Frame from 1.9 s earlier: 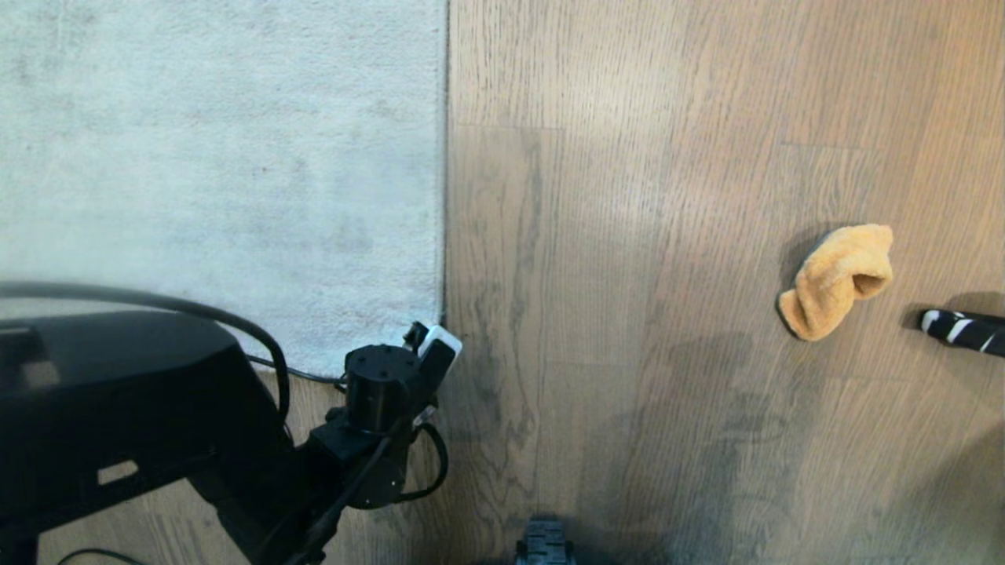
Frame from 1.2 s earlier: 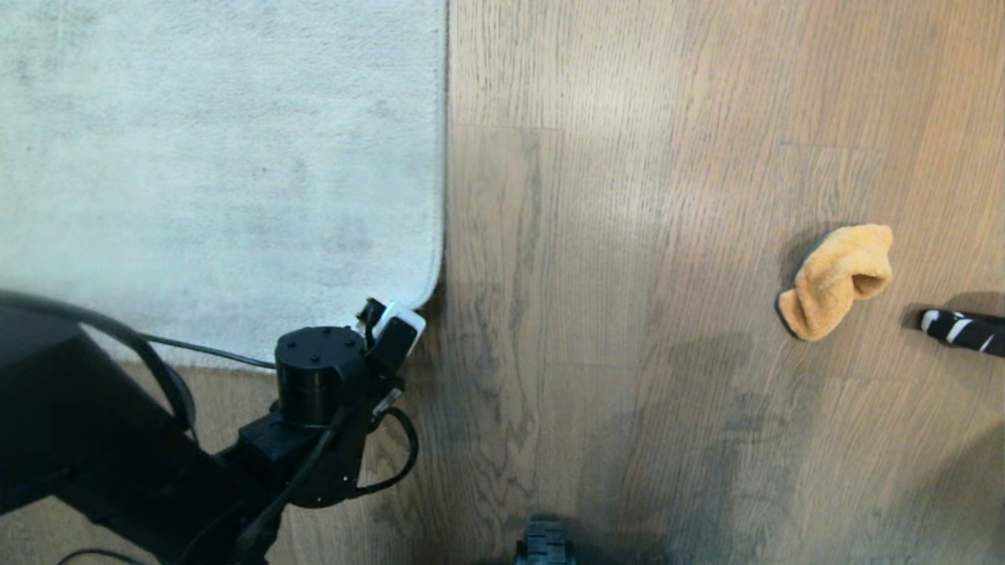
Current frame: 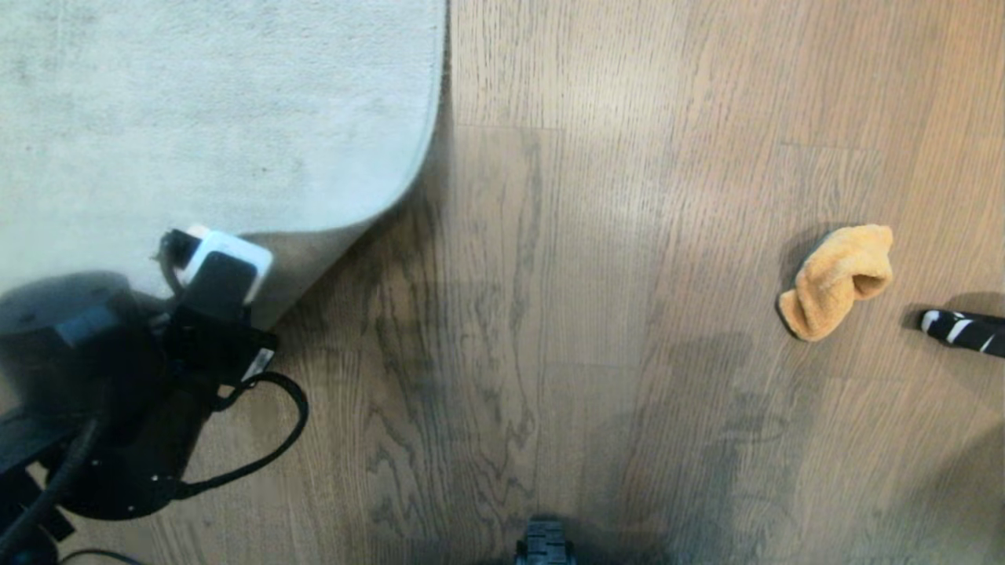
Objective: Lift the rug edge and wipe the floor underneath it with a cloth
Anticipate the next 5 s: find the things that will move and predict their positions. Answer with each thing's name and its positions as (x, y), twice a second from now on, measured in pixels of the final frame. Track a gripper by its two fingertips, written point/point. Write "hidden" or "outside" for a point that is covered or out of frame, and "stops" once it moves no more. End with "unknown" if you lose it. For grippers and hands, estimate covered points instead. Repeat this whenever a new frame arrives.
light grey rug: (198, 163) (174, 155) (157, 149) (152, 144) (148, 136) (140, 124) (134, 114) stops
robot's left gripper: (217, 303)/(251, 314) (104, 307)/(146, 322) (22, 284)/(74, 302) outside/(31, 263) outside outside outside outside outside outside outside

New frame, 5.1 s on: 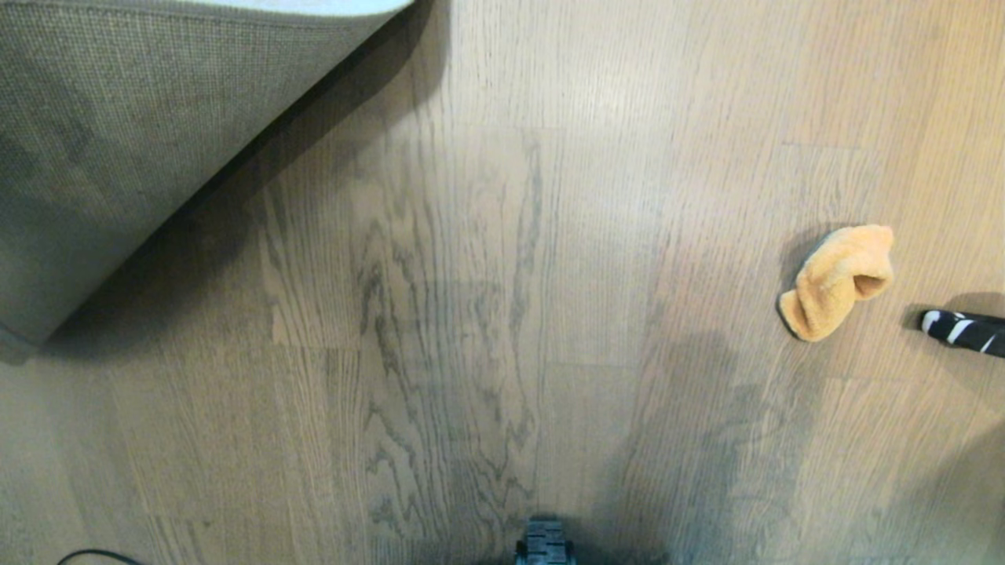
robot's right gripper: outside outside (968, 526)/(970, 525) (895, 545)/(896, 544) (858, 501)/(859, 501) (832, 457)/(834, 456) (821, 433)/(822, 432) (800, 435)/(836, 420) (773, 388)/(823, 366) (747, 359)/(799, 338) (748, 355)/(802, 335)

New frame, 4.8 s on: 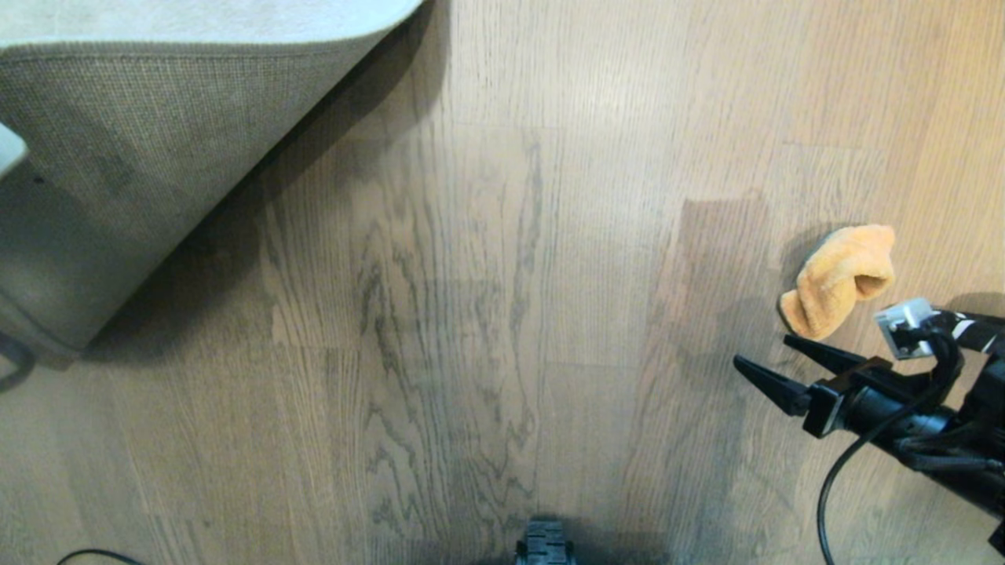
robot's right gripper: (744, 358)/(797, 338) (769, 345)/(828, 328) (798, 311)/(864, 295) (796, 295)/(863, 281) (826, 283)/(900, 271) (826, 285)/(899, 273) (846, 288)/(873, 283) (856, 294)/(859, 294) (873, 287)/(876, 286) (892, 289)/(895, 289) (897, 291)/(900, 291)

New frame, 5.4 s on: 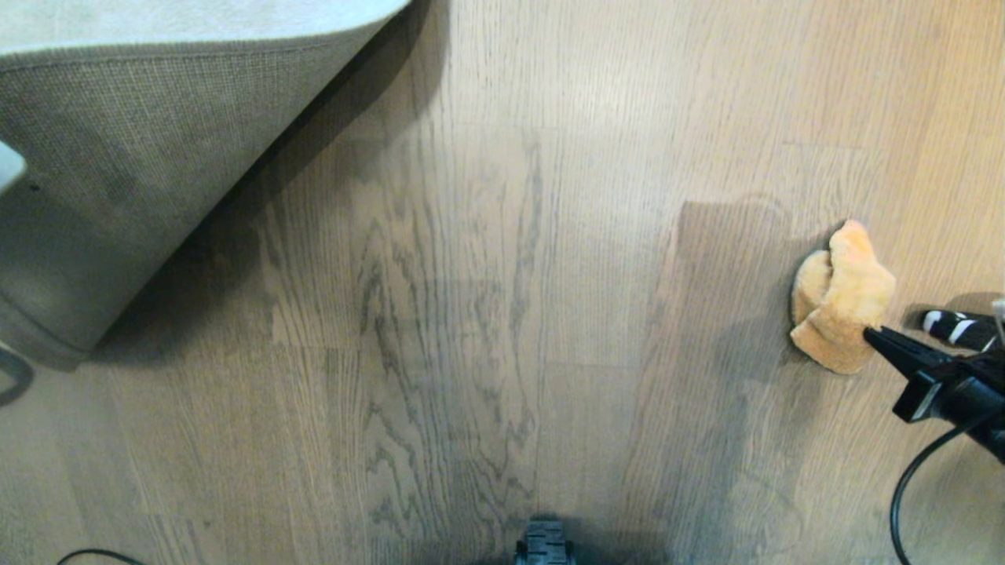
orange cloth: (842, 301) (837, 300) (833, 299) (829, 298) (829, 298) (827, 293) (827, 284) (833, 281) stops
robot's right gripper: (882, 330)/(885, 330) (869, 343)/(881, 341) (849, 351)/(900, 343) (823, 358)/(886, 344) (794, 368)/(857, 354) (773, 341)/(834, 325) (773, 328)/(836, 313) (795, 316)/(868, 307) (805, 308)/(880, 298) (820, 300)/(897, 294) (811, 307)/(885, 301)

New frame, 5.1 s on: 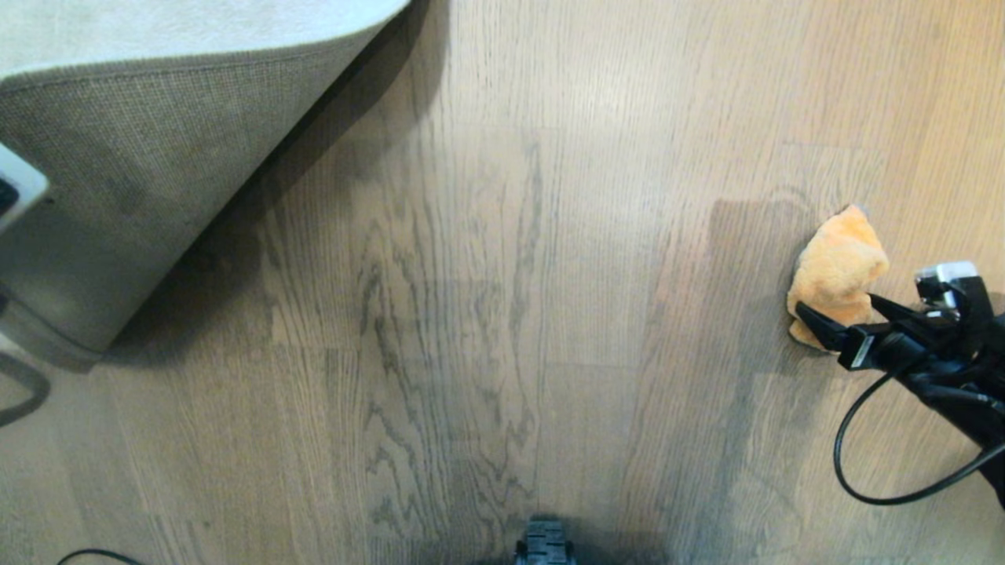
orange cloth: (835, 278) (838, 280) (840, 283) (842, 286) (843, 292) (845, 298) stops
robot's right gripper: (811, 306)/(881, 301) (832, 307)/(852, 306) (845, 313)/(848, 313) (862, 318)/(865, 317) (864, 315)/(867, 314) (865, 319)/(868, 319) stops

